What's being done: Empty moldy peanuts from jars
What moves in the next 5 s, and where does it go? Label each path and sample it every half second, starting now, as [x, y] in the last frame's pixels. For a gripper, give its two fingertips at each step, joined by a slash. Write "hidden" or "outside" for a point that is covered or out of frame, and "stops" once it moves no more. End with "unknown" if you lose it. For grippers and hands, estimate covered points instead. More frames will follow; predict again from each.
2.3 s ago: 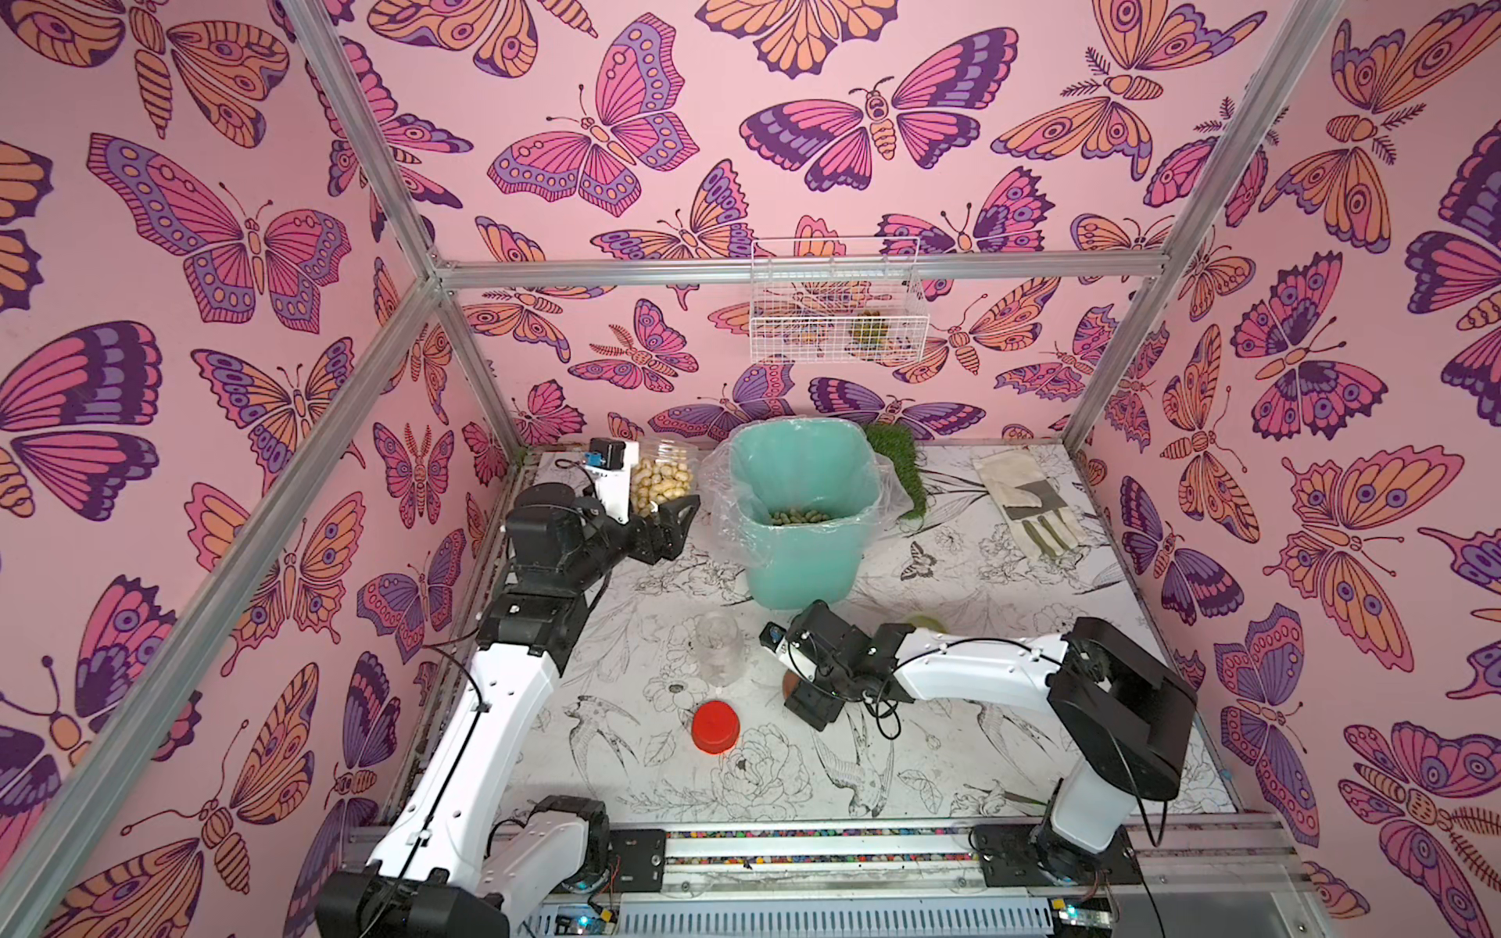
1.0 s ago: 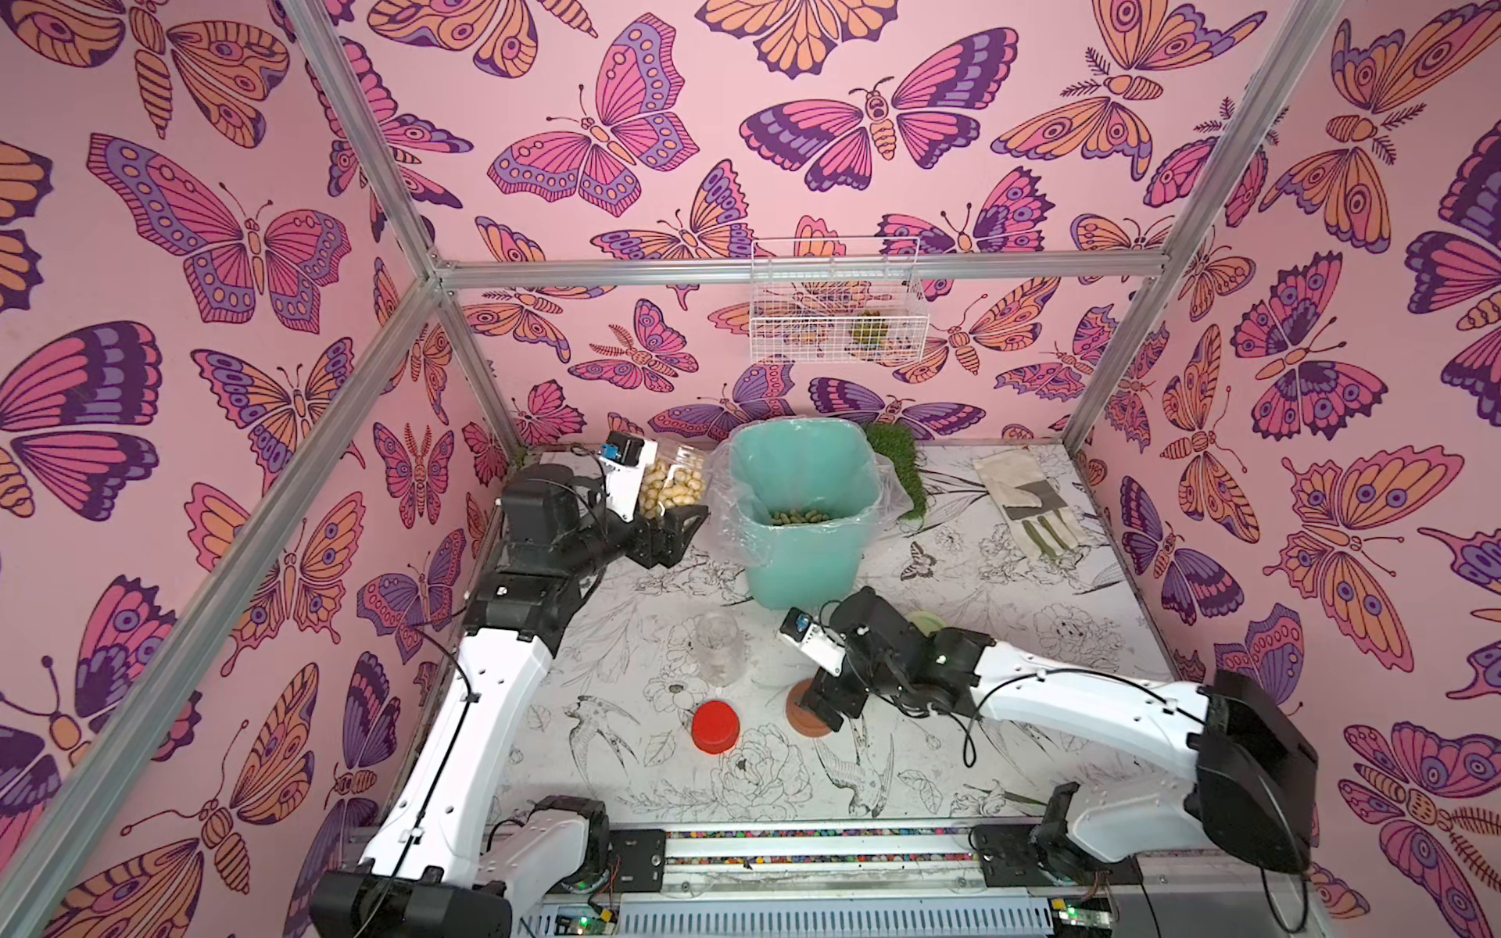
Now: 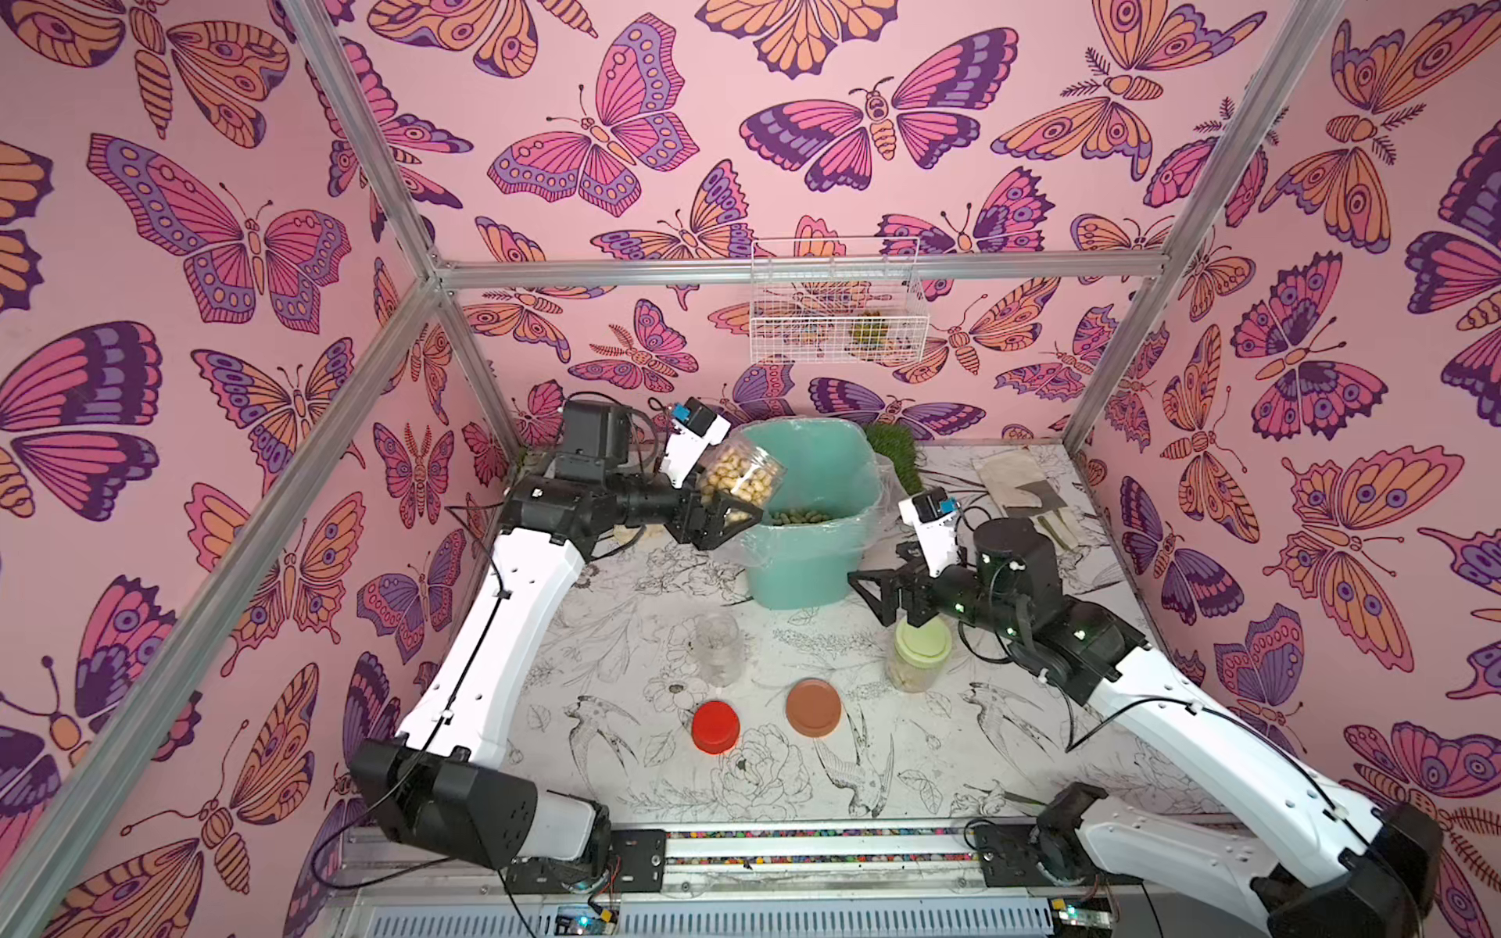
clear plastic peanut jar: [736, 476] [754, 477] [772, 478] [788, 488] [793, 495] [799, 484] [806, 473] [761, 446] [742, 437] [756, 451] [780, 477]
robot's left gripper: [728, 485]/[760, 514] [718, 459]/[752, 507] [748, 450]/[758, 512] [768, 438]/[758, 498] [785, 428]/[755, 477] [794, 420]/[757, 464] [792, 410]/[776, 466] [729, 407]/[772, 455] [718, 425]/[766, 464] [742, 411]/[752, 476] [785, 430]/[748, 476]

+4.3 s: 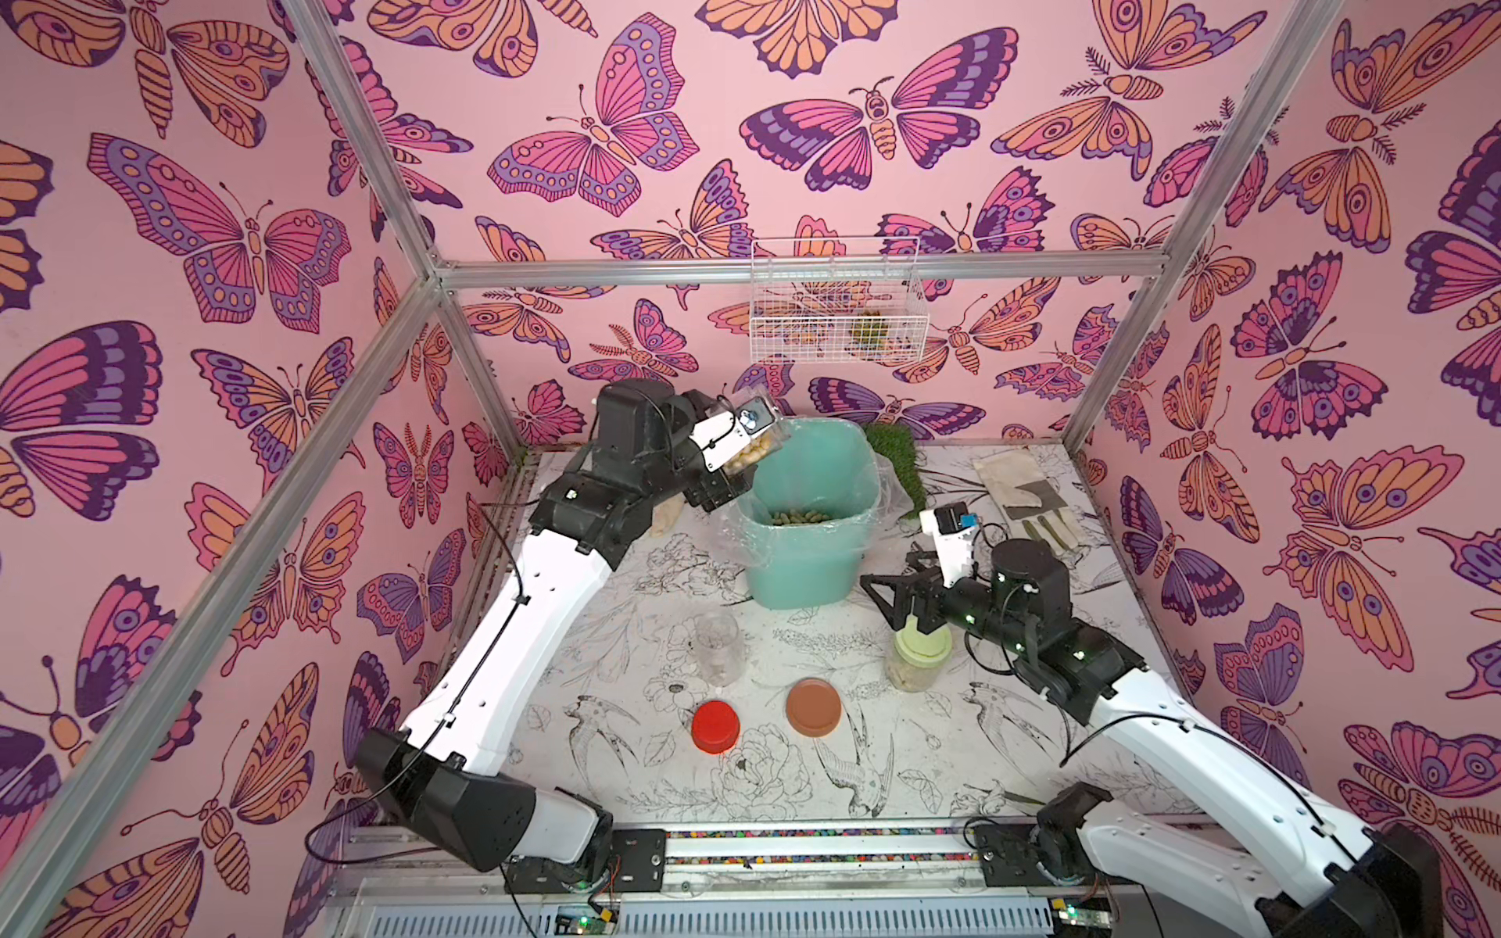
clear plastic peanut jar: [746, 441] [770, 467] [795, 492] [799, 490] [798, 487] [795, 483] [793, 479] [791, 486] [788, 495] [739, 426] [661, 409]
robot's left gripper: [721, 408]/[754, 465] [775, 434]/[749, 488] [801, 425]/[759, 465] [808, 422]/[764, 460] [799, 416]/[758, 457] [793, 420]/[754, 462] [788, 417]/[751, 461] [791, 408]/[759, 455] [777, 434]/[751, 484] [741, 385]/[764, 443] [632, 413]/[688, 431]

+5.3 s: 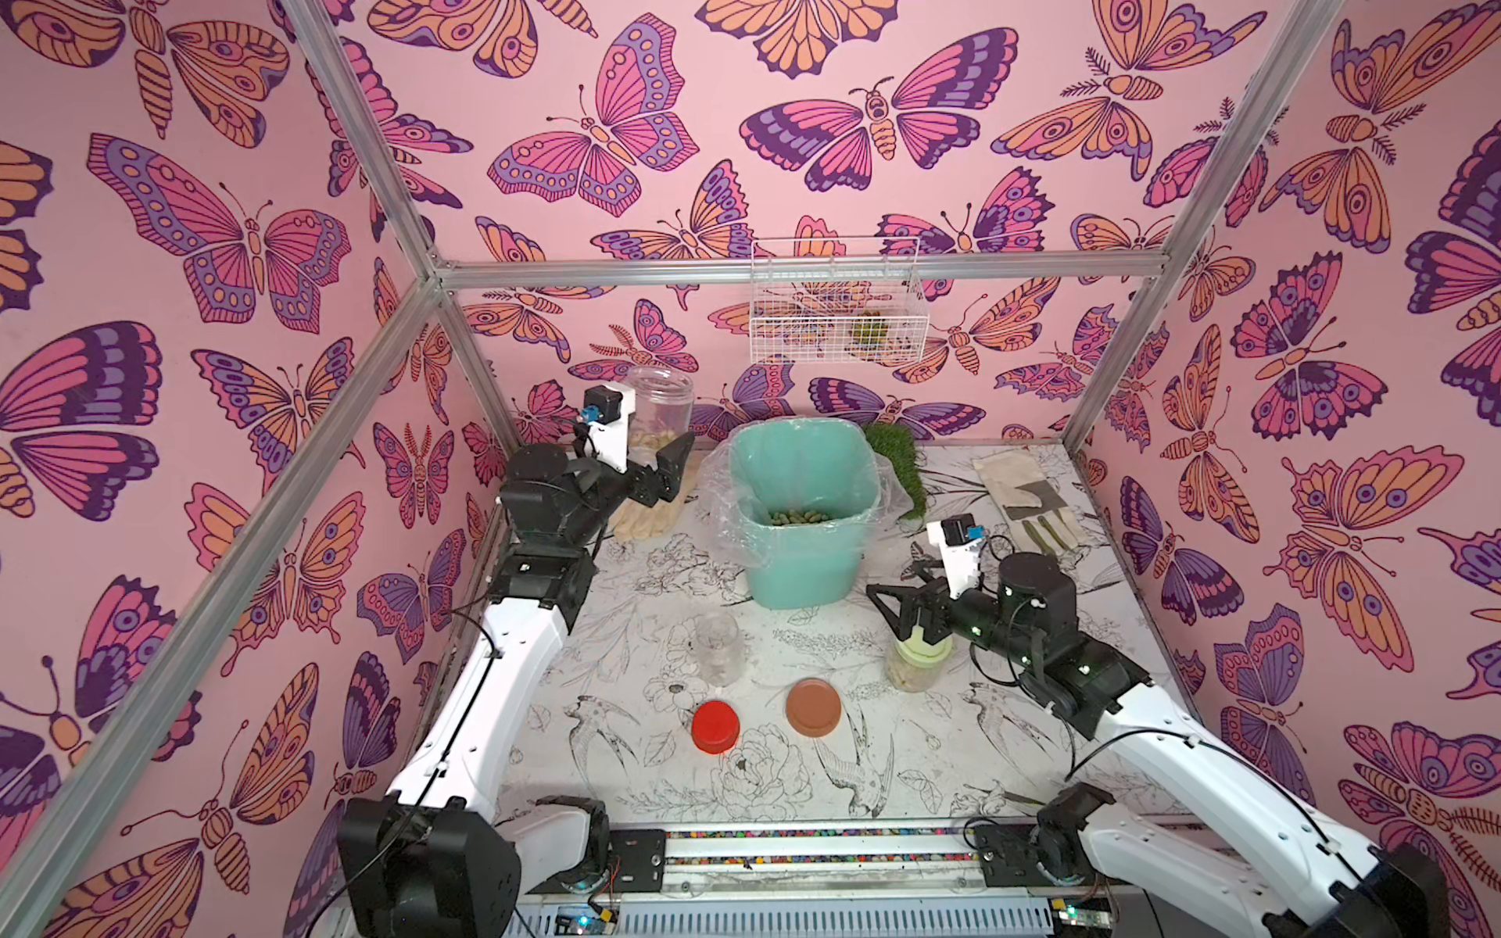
clear plastic peanut jar: [657, 415] [687, 401] [735, 438] [783, 475] [789, 477] [750, 448] [706, 441] [706, 434] [769, 448] [790, 466] [800, 479]
robot's left gripper: [636, 410]/[691, 433] [664, 375]/[707, 431] [810, 439]/[778, 490] [800, 437]/[761, 481] [791, 415]/[769, 470] [721, 389]/[761, 438] [686, 433]/[739, 455] [682, 425]/[735, 458] [752, 403]/[761, 469] [798, 437]/[762, 484] [792, 420]/[766, 473]

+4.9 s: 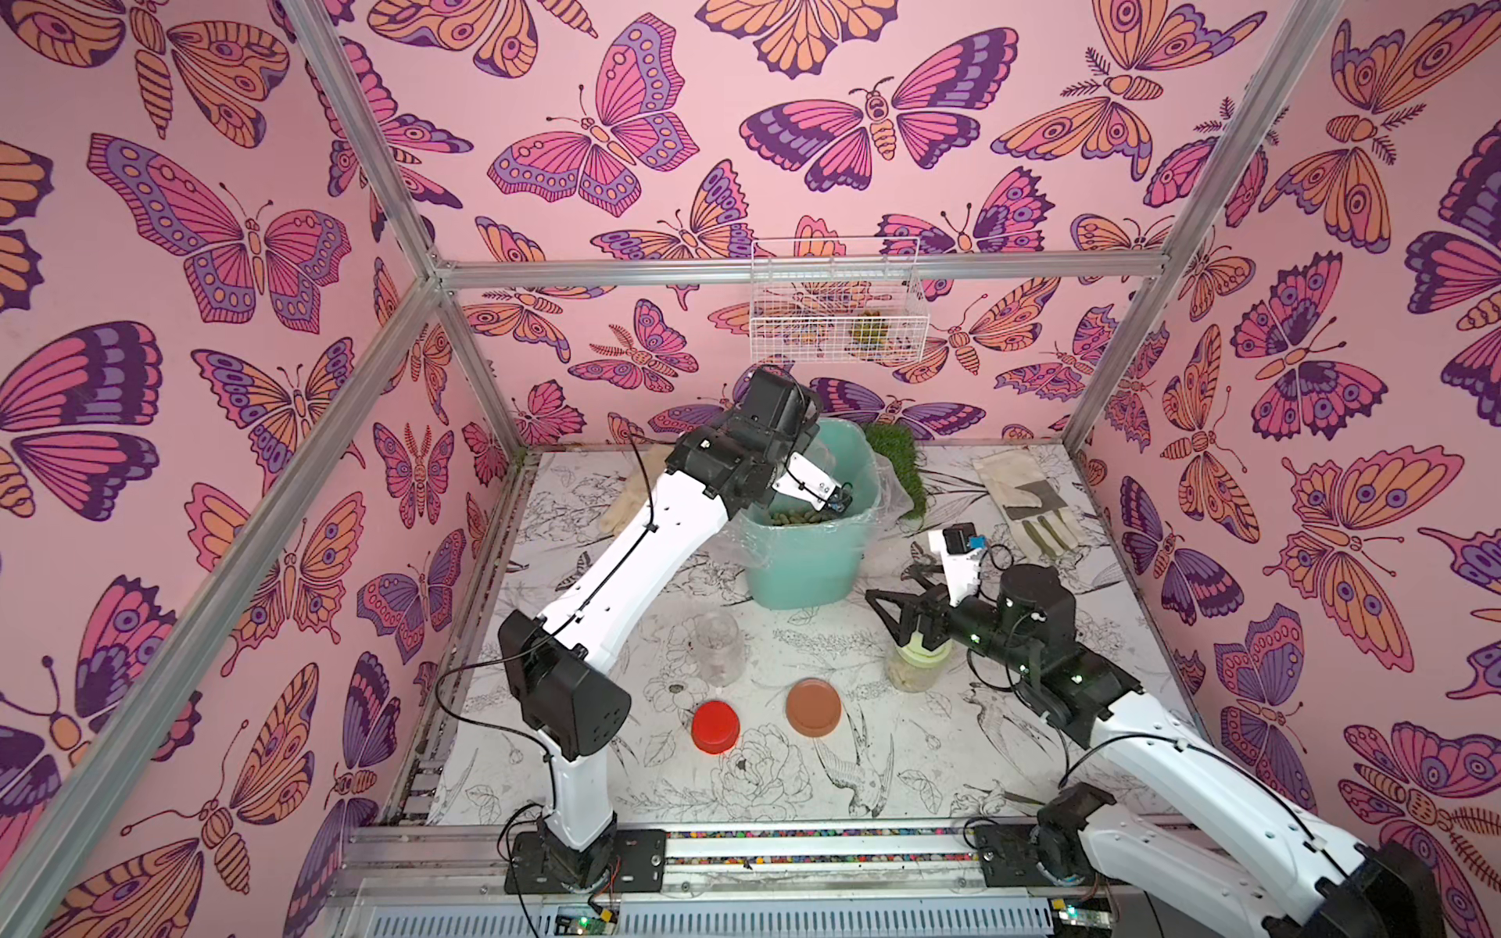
clear plastic peanut jar: [807, 481] [774, 470] [745, 464] [735, 469] [743, 447] [776, 454] [791, 468] [757, 449] [724, 430] [700, 426] [693, 427]
robot's left gripper: [797, 424]/[765, 474] [753, 404]/[762, 465] [712, 448]/[760, 486] [705, 456]/[756, 493] [711, 413]/[750, 468] [782, 393]/[772, 458] [789, 426]/[760, 477] [781, 403]/[774, 462] [694, 399]/[745, 435] [673, 428]/[729, 439] [665, 429]/[722, 439]

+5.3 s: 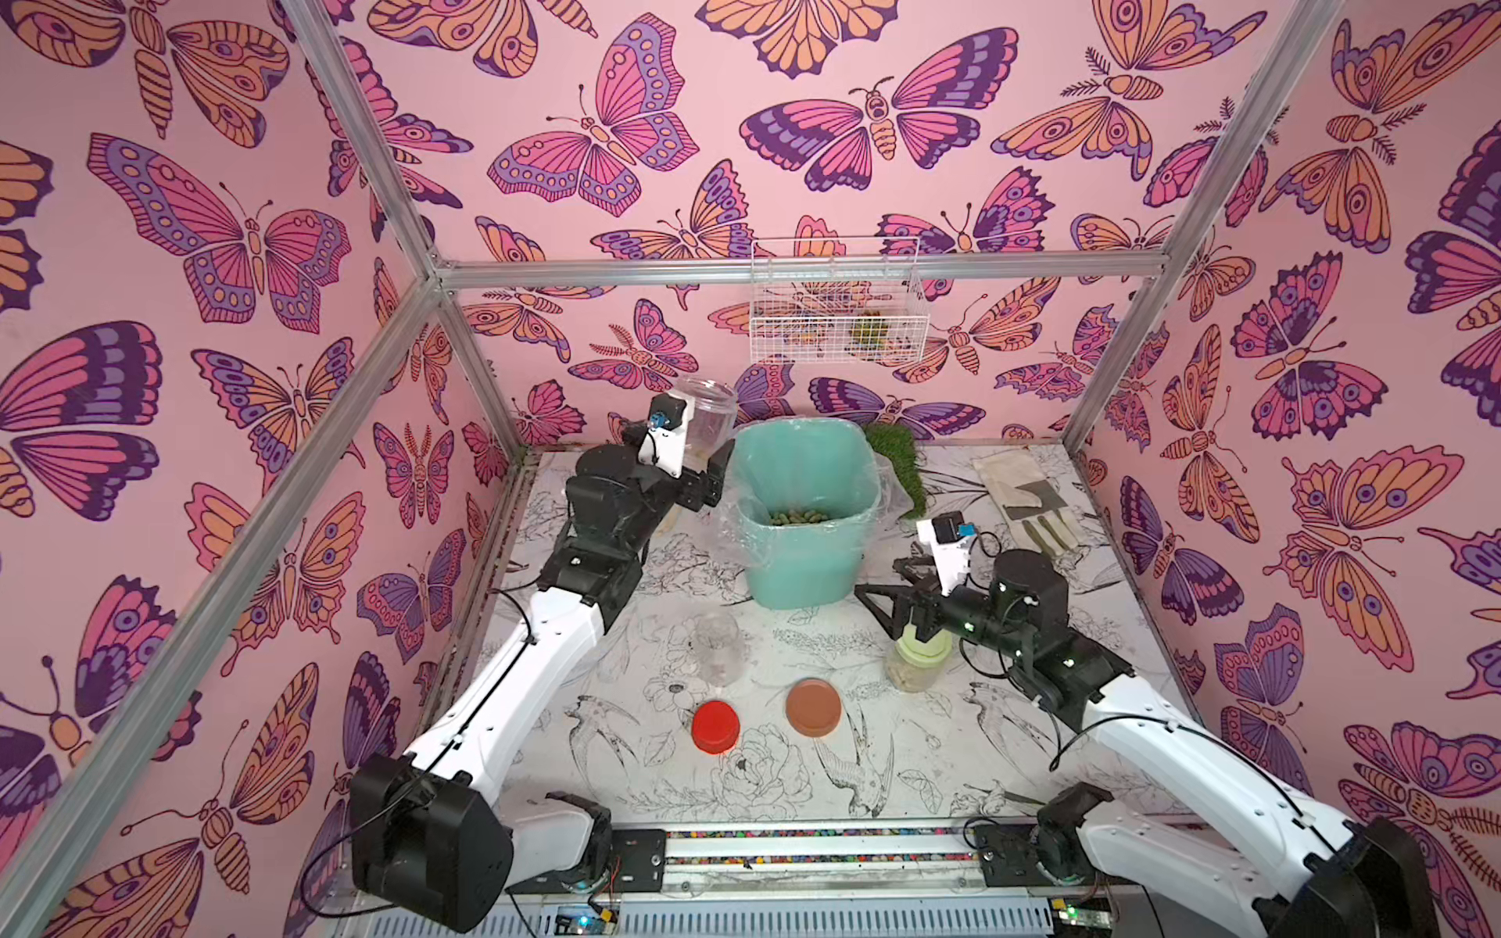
clear plastic peanut jar: [699, 424] [765, 455] [800, 473] [783, 463] [755, 453] [769, 490] [779, 507] [786, 518] [793, 530] [798, 538] [800, 542]
robot's left gripper: [674, 417]/[731, 441] [760, 370]/[761, 435] [791, 415]/[759, 463] [779, 407]/[762, 463] [744, 412]/[756, 476] [756, 460]/[771, 524] [766, 479]/[780, 545] [780, 492]/[791, 558] [791, 504]/[801, 571] stops
robot's right gripper: [857, 589]/[894, 565] [864, 598]/[902, 574] [866, 598]/[905, 574] [867, 598]/[906, 574] [871, 556]/[905, 537] [852, 513]/[874, 500] [826, 520]/[845, 510] [814, 525]/[832, 515] [809, 533]/[824, 524] stops

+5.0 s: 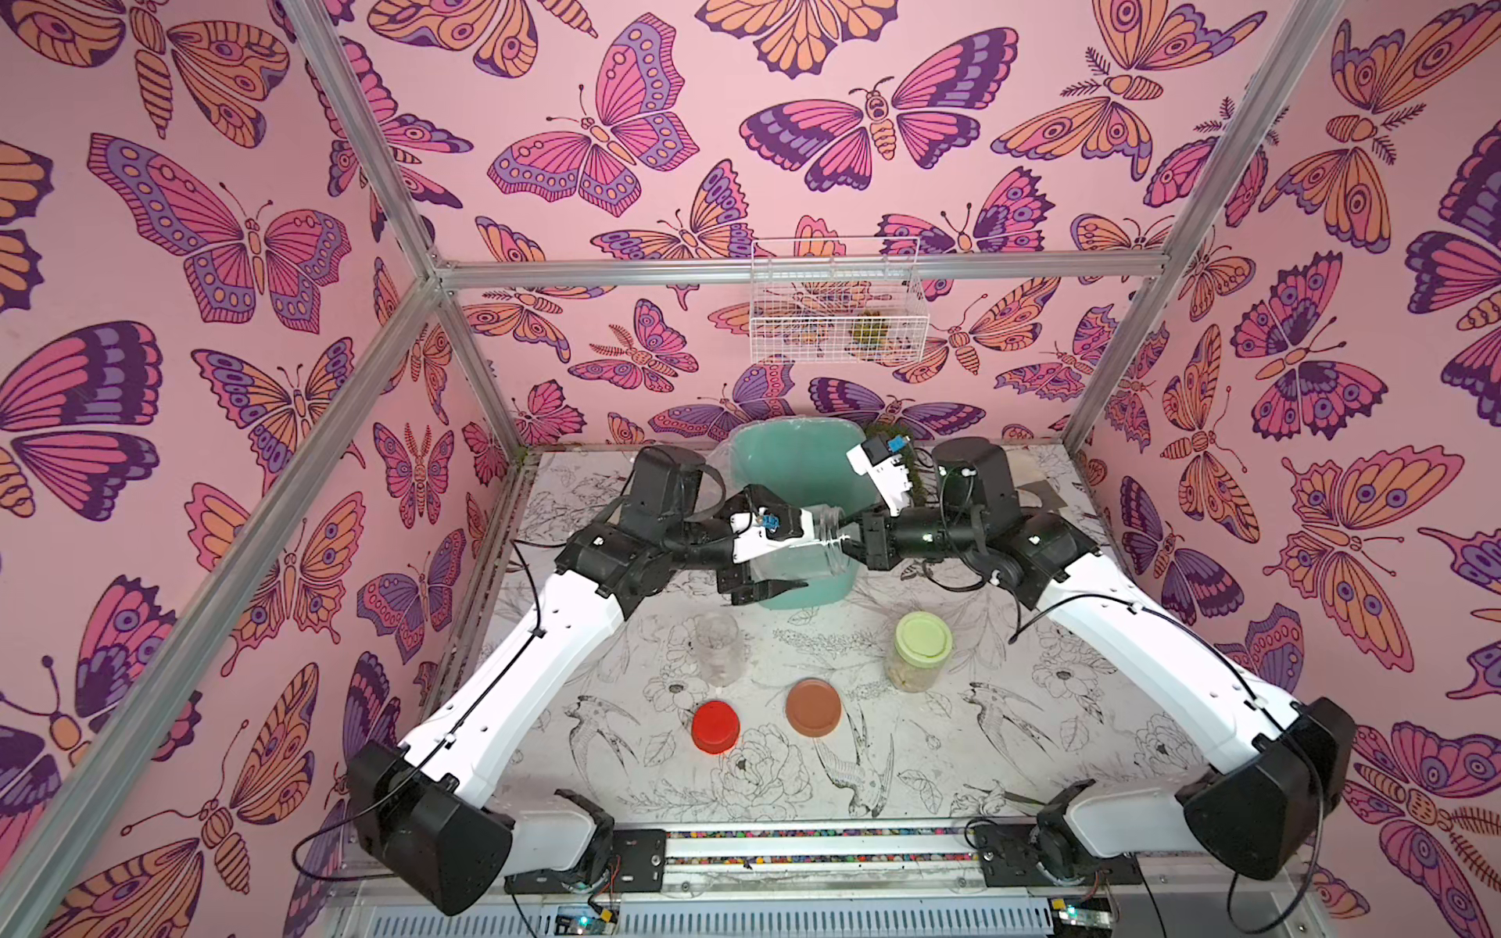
clear plastic peanut jar: [800, 542] [814, 542] [851, 556] [853, 600] [844, 629] [826, 635] [817, 639] stops
robot's left gripper: [797, 514]/[804, 580] [796, 509]/[808, 582] [761, 504]/[786, 573] [693, 480]/[743, 531] [653, 477]/[713, 512] [632, 492]/[693, 520] stops
robot's right gripper: [817, 537]/[822, 534] [829, 536]/[834, 534] [863, 544]/[867, 541] [887, 582]/[892, 577] [862, 607]/[868, 599] [844, 610]/[850, 603] [839, 617]/[845, 611] [838, 622]/[844, 616] [833, 624]/[841, 616] [826, 626]/[842, 613] [828, 622]/[869, 595]

